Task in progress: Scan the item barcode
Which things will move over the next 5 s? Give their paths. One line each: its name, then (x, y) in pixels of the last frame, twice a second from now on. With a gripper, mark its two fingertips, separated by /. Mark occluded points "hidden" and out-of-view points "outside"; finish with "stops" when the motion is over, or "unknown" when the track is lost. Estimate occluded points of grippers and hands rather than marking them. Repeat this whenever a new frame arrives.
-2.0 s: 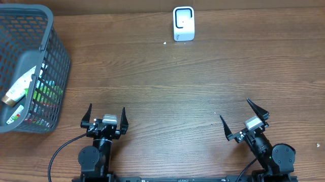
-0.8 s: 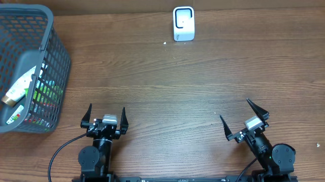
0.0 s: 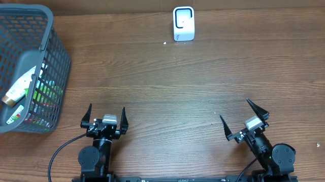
robot's left gripper: (93, 105)/(120, 108) (93, 105)/(121, 108) (92, 106)/(120, 107) (89, 104)/(118, 105) (78, 96)/(111, 97) (65, 73)/(103, 75) (79, 67)/(113, 68) (22, 64)/(55, 45) outside/(2, 72) outside/(11, 74) (7, 107)/(24, 84)

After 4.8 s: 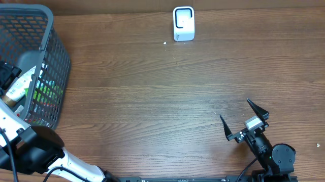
green snack bag: (43, 103) (43, 103) (43, 103) (43, 103) (43, 103) (43, 103) (43, 103) (41, 103) (28, 97) (9, 73) (70, 65)
robot's left gripper: outside/(17, 80) (23, 114)/(38, 92) (41, 116)/(47, 108) (37, 106)/(37, 106) (0, 96)/(18, 74) (24, 117)/(41, 98) (32, 118)/(49, 103) (43, 110)/(44, 109) (35, 104)/(35, 104) outside (68, 39)/(68, 39)

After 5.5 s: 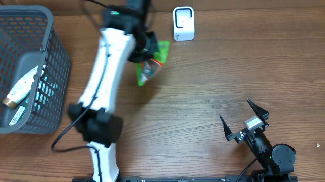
green snack bag: (152, 62) (164, 74) (175, 86) (178, 89) stops
small teal packet: (43, 91) (43, 91) (43, 91) (43, 91) (43, 91) (43, 91) (43, 91) (43, 91) (41, 89) (29, 81) (14, 52)
white tube with gold cap: (24, 85) (24, 85) (24, 85) (24, 85) (24, 85) (24, 85) (24, 85) (26, 84) (30, 82) stops
robot's left gripper: (152, 58)/(152, 58) (179, 82)/(179, 82) (172, 83)/(194, 80) (125, 31)/(150, 20) (7, 62)/(26, 35) (7, 86)/(24, 63) (32, 95)/(47, 76) (33, 100)/(49, 82) (39, 103)/(51, 89) (42, 91)/(43, 90) (5, 48)/(5, 48)

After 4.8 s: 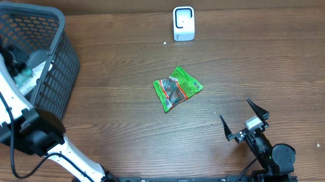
green snack bag: (178, 89) (178, 89) (178, 89) (178, 89) (178, 89) (180, 89) (188, 90) stops
small teal packet: (23, 77) (42, 43) (127, 51) (143, 85) (148, 94) (147, 94) (144, 94) stops
robot's left gripper: (22, 70)/(23, 70) (34, 20)/(34, 20) (134, 54)/(134, 54) (149, 86)/(149, 86) (150, 84)/(163, 86) (160, 85)/(170, 89) (178, 85)/(188, 89) (144, 38)/(160, 41) (70, 37)/(87, 35) (62, 29)/(80, 28) (46, 30)/(65, 29)

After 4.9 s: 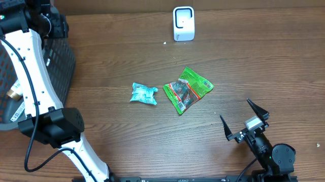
white tube with gold cap: (28, 78) (28, 78) (28, 78) (28, 78) (28, 78) (27, 76) (25, 74) (39, 67) (75, 55) (111, 43) (124, 51)
robot's left gripper: (47, 30)/(66, 29) (12, 33)/(35, 25) outside/(6, 55) (23, 71)/(42, 63) (19, 69)/(44, 65) (28, 83)/(41, 80) (33, 83)/(36, 82) (6, 56)/(9, 54) (19, 29)/(21, 28) (103, 21)/(104, 21) (121, 73)/(122, 72)

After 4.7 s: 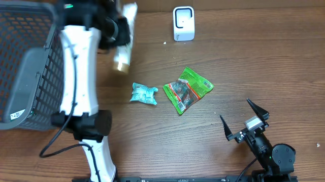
white tube with gold cap: (125, 38) (124, 59) (122, 80) (121, 93) stops
robot's left gripper: (125, 46)/(126, 46) (123, 80)/(123, 80) (113, 94)/(133, 90) (97, 48)/(124, 41) (1, 74)/(26, 51) outside/(9, 89) (21, 118)/(27, 98) (27, 122)/(31, 102) (28, 120)/(31, 105) (31, 111)/(31, 110) (35, 103)/(35, 103)

